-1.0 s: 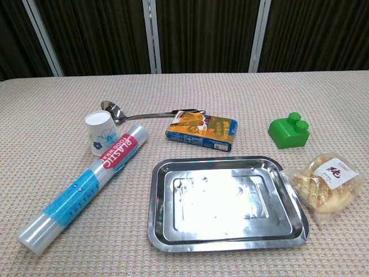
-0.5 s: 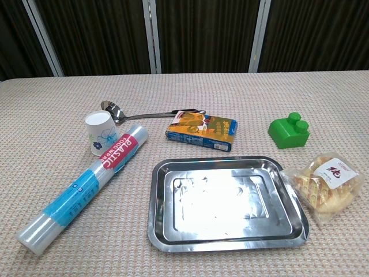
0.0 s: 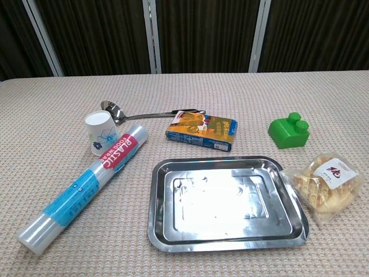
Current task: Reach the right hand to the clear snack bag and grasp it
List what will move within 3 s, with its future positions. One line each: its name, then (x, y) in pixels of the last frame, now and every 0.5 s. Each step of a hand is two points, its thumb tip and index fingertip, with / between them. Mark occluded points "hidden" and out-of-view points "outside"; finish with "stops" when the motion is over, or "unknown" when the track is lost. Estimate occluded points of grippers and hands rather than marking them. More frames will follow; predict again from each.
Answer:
clear snack bag: (325, 186) (325, 186) (325, 186) (325, 186) (324, 187) (308, 173) (226, 182)
right robot hand: outside outside (359, 207)/(305, 126) (339, 212)/(288, 145) (336, 215)/(299, 172) (308, 191)/(287, 156) (227, 201)/(204, 166)

